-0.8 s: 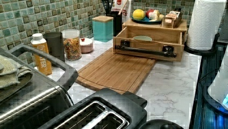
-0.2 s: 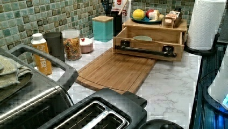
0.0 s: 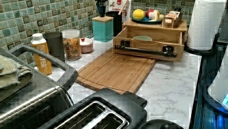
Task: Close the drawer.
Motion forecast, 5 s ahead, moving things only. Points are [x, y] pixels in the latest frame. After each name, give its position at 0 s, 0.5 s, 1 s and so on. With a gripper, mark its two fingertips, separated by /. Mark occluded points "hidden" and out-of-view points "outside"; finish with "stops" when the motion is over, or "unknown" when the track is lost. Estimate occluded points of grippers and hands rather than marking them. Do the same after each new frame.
robot gripper: [101, 17]/[103, 16] [120, 24]/[122, 22] [124, 21]/[126, 20] [123, 20]/[125, 19] stops

